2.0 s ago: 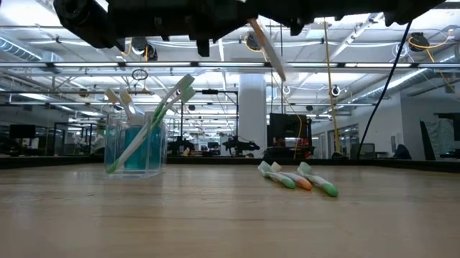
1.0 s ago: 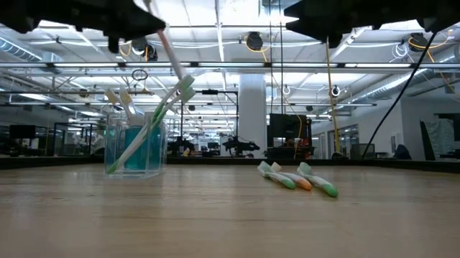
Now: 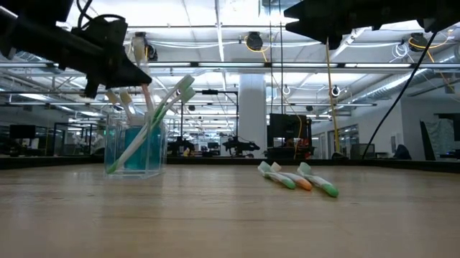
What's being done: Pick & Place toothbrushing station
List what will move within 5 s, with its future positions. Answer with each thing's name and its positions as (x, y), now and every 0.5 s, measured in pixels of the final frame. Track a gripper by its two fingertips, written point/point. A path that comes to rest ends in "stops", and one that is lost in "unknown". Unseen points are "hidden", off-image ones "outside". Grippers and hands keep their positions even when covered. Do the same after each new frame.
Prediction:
orange and white toothbrush: (147, 91) (147, 113) (147, 116) (148, 120) (149, 118) (151, 120) stops
robot's left gripper: (151, 82)/(152, 81) (150, 98)/(151, 97) (153, 112)/(154, 111) (152, 116)/(154, 115) (152, 112)/(159, 105) (151, 87)/(158, 77) (141, 99)/(150, 90) (146, 90)/(154, 79) (158, 61)/(165, 50) (158, 45)/(166, 38) (156, 53)/(165, 47)
robot's right gripper: (284, 21)/(286, 33) (284, 22)/(286, 33) (284, 22)/(286, 33) (284, 22)/(286, 33) (284, 22)/(286, 34) (284, 22)/(286, 34) (284, 23)/(286, 34) (284, 22)/(286, 34) (285, 19)/(284, 33) (272, 101)/(279, 108) (292, 163)/(304, 166)

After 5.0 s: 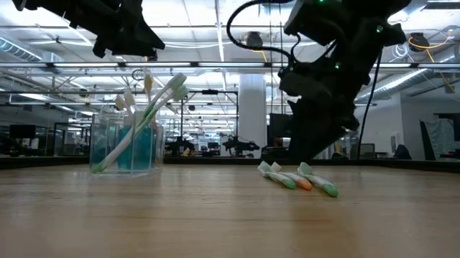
green and white toothbrush: (318, 181) (318, 181) (361, 179) (379, 170) (362, 171) (357, 174) (357, 176) (357, 176) (357, 176) (355, 173) (329, 113)
robot's right gripper: (292, 163)/(304, 166) (295, 182)/(308, 184) (297, 183)/(305, 183) (294, 171)/(296, 172) (285, 148)/(287, 148) (281, 155)/(282, 154) (297, 174)/(298, 168) (300, 182)/(300, 178) (293, 193)/(293, 187) (298, 192)/(298, 190) (278, 139)/(278, 138)

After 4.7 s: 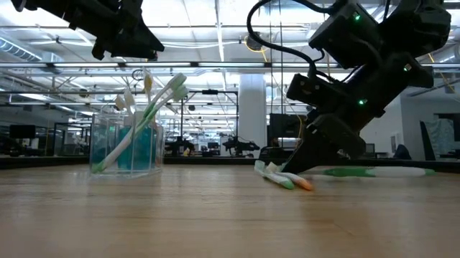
green and white toothbrush: (352, 171) (313, 75) (297, 29) (293, 16) (293, 17) (285, 21) (240, 22) (153, 30) (124, 59) (124, 93) (126, 110)
robot's left gripper: (155, 56)/(164, 49) (161, 54)/(169, 46) (218, 18)/(221, 1) (266, 4)/outside (272, 0)/outside outside outside (153, 1)/(153, 0) (128, 36)/(128, 35) (134, 73)/(135, 73) (135, 94)/(136, 94)
robot's right gripper: (295, 188)/(295, 187) (257, 69)/(257, 70) outside outside outside outside outside outside/(269, 12) stops

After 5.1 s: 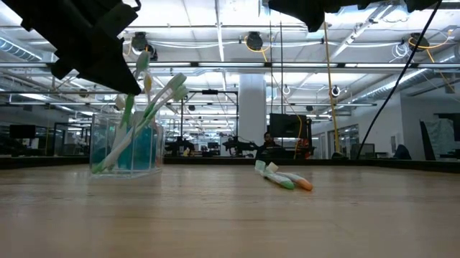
green and white toothbrush: (126, 113) (127, 114) (137, 118) stops
orange and white toothbrush: (290, 177) (290, 177) (290, 177) (290, 177) (290, 177) (290, 177) (301, 176) (319, 175) (335, 172) (336, 163) (305, 148)
robot's left gripper: (135, 94)/(136, 94) (128, 100)/(136, 97) (140, 71)/(148, 65) (130, 14)/(136, 6) outside (151, 43)/(150, 29) (151, 48)/(149, 35) (151, 49)/(149, 36) (150, 52)/(149, 39) stops
robot's right gripper: outside/(269, 11) outside/(269, 11) outside/(269, 12) outside/(270, 14) (247, 54)/(250, 70) (266, 161)/(279, 165) (266, 181)/(281, 183) (270, 182)/(279, 183) (273, 182)/(277, 183) (267, 153)/(267, 153) (242, 122)/(242, 122)

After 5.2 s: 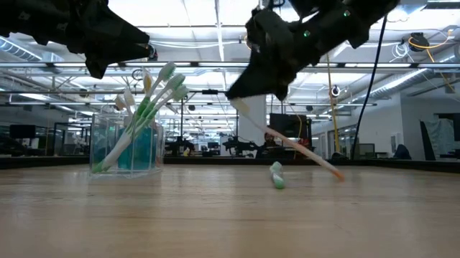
orange and white toothbrush: (286, 140) (209, 73) (209, 67) (210, 62) (210, 56) (225, 56) (239, 56) (220, 56) (193, 40) (159, 43) (141, 66)
green and white toothbrush: (277, 176) (267, 176) (270, 176) (272, 176) stops
robot's left gripper: (150, 52)/(149, 39) (158, 49)/(159, 37) (175, 26)/(172, 11) (214, 25)/(216, 3) (222, 40)/(225, 18) (226, 42)/(229, 19) (241, 34)/(244, 16) (243, 23)/(243, 23) (234, 23)/(234, 22) outside (150, 38)/(150, 38)
robot's right gripper: (230, 105)/(230, 105) (222, 20)/(222, 20) outside outside outside outside outside outside outside (267, 3)/(267, 16) (268, 6)/(267, 18)

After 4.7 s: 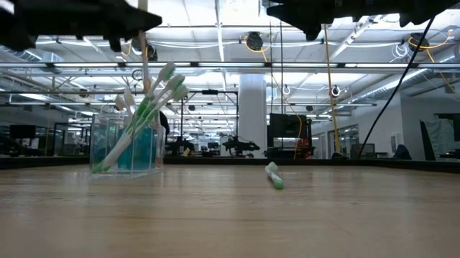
green and white toothbrush: (137, 118) (137, 118) (138, 118) (145, 119) (151, 120) (155, 122) stops
orange and white toothbrush: (144, 52) (139, 76) (139, 97) (141, 112) (142, 118) (142, 120) stops
clear plastic toothbrush holder: (126, 145) (126, 145) (128, 145) (134, 145) (139, 146) (144, 146) stops
robot's left gripper: (164, 19)/(164, 19) (152, 47)/(152, 47) (162, 67)/(162, 67) (166, 86)/(166, 86) (166, 91)/(166, 91) (165, 99)/(165, 99) (163, 89)/(165, 86) (159, 60)/(163, 50) (163, 27)/(169, 18) (168, 22)/(173, 13) (168, 23)/(174, 14)
robot's right gripper: (268, 3)/(267, 17) (268, 6)/(267, 18) (268, 6)/(267, 18) (268, 6)/(267, 18) (268, 6)/(267, 18) (268, 6)/(267, 18) (268, 7)/(267, 19) (268, 7)/(267, 19) (266, 48)/(268, 58) (251, 124)/(252, 136) (281, 178)/(283, 192)

